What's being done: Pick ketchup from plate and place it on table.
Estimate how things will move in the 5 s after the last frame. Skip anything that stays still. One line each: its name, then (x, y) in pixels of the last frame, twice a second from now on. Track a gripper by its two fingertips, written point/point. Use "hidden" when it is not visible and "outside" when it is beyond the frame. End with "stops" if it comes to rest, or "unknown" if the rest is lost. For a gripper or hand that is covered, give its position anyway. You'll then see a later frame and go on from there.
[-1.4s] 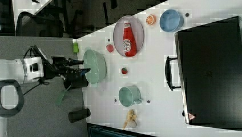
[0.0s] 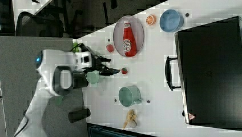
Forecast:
red ketchup bottle: (129, 40) (129, 40) (129, 40) (129, 40) (129, 40) (128, 40) (112, 43) (95, 47) (104, 65) (126, 83) (141, 86)
black robot gripper: (111, 61)/(120, 71) (117, 58)/(128, 63) (120, 52)/(131, 52) (122, 47)/(133, 44) (124, 45)/(134, 42) (125, 42)/(135, 40) (110, 46)/(120, 44) (93, 52)/(104, 49) (102, 69)/(113, 67) (123, 86)/(134, 84) (136, 86)/(146, 85)

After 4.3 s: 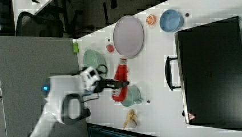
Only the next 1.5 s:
red ketchup bottle: (121, 81) (136, 85) (148, 87) (149, 86)
black robot gripper: (118, 86)/(129, 83) (131, 86)/(142, 85) (136, 84)/(147, 85) (117, 73)/(130, 81)

